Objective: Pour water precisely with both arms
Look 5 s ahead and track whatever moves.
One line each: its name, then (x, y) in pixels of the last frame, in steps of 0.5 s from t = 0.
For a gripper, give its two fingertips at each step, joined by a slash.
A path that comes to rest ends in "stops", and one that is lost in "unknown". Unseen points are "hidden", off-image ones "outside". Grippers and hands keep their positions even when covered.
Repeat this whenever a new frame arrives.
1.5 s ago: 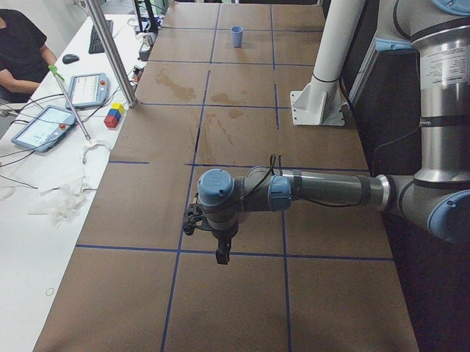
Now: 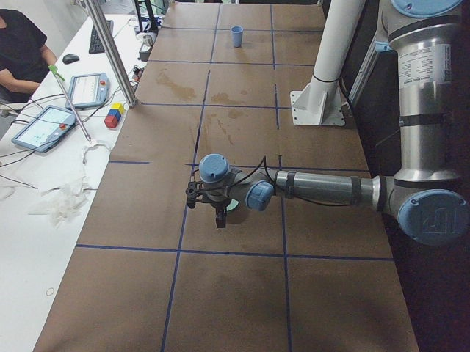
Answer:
light green bowl: (225, 202) (225, 202) (224, 203) (224, 204) hidden hidden hidden (237, 106) (237, 104) stops
robot's left gripper: (223, 223)/(224, 201) (222, 221)/(223, 200) (224, 223)/(225, 204) (224, 223)/(225, 214) (219, 202)/(219, 201) (221, 161)/(221, 161) (233, 128)/(233, 128) (239, 112)/(239, 112) (237, 110)/(237, 109) (232, 112)/(233, 102) (232, 112)/(234, 97)
robot's right gripper: outside outside outside outside outside outside outside outside outside outside (244, 9)/(242, 5)

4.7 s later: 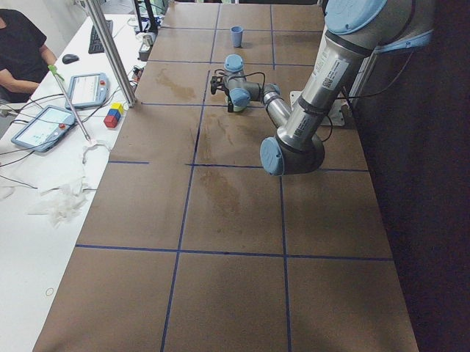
robot's right gripper: (245, 2)/outside (244, 15)/(243, 11) (249, 22)/(248, 17) (250, 25)/(249, 20) (247, 30)/(247, 24) (246, 31)/(246, 25) (244, 32)/(244, 25) (244, 34)/(244, 27) stops

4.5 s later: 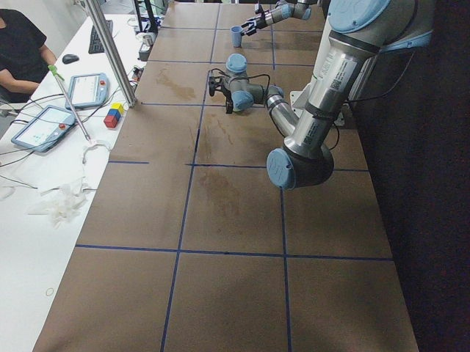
robot's right gripper: (242, 34)/(242, 27) (240, 36)/(241, 29) (240, 37)/(240, 30) (240, 39)/(240, 31) (240, 39)/(240, 32) (238, 39)/(239, 31) (237, 39)/(237, 32) (236, 40)/(236, 32) (234, 40)/(234, 32) (232, 38)/(232, 32) (230, 35)/(229, 28)

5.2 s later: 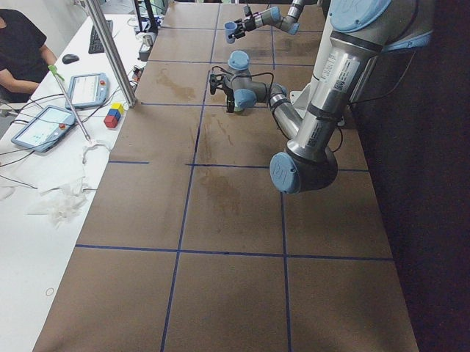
blue cup: (231, 32) (227, 45) (224, 58) (226, 65) (229, 68) hidden hidden hidden hidden hidden hidden
robot's right gripper: (228, 37)/(227, 29) (223, 50)/(221, 43) (221, 65)/(218, 56) (224, 71)/(222, 59) (228, 74)/(226, 61) (229, 77)/(227, 63) stops

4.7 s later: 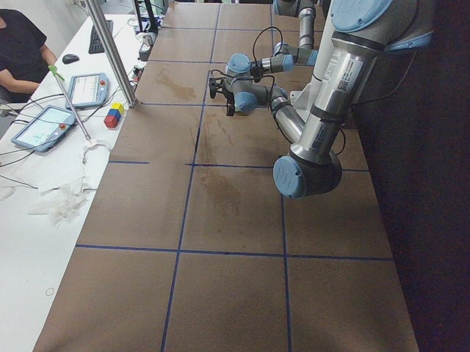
blue cup: hidden hidden hidden hidden hidden (236, 45) (236, 40) (235, 30) (236, 31) stops
robot's right gripper: (231, 77)/(227, 64) (231, 77)/(228, 64) (231, 77)/(228, 63) (232, 78)/(229, 63) (232, 73)/(230, 60) (233, 56)/(231, 47) (233, 37)/(232, 30) (233, 34)/(233, 27) (233, 35)/(234, 29) (234, 37)/(234, 30) (235, 38)/(235, 32)

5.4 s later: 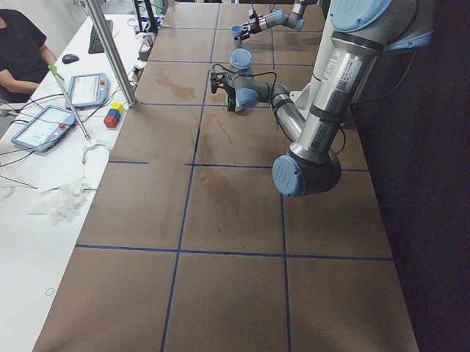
robot's left gripper: (229, 110)/(229, 94) (229, 109)/(229, 93) (230, 109)/(229, 92) (230, 109)/(230, 92) (232, 110)/(231, 94) (236, 105)/(234, 91) (238, 111)/(235, 98) (240, 113)/(238, 101) (241, 111)/(240, 107) (240, 108)/(240, 107) (234, 107)/(234, 106)
robot's right gripper: (235, 38)/(236, 32) (236, 38)/(237, 31) (236, 35)/(236, 29) (236, 31)/(236, 25) (236, 29)/(235, 22) (233, 27)/(231, 20) (227, 22)/(225, 15) (228, 11)/(225, 7) (230, 3)/outside stops

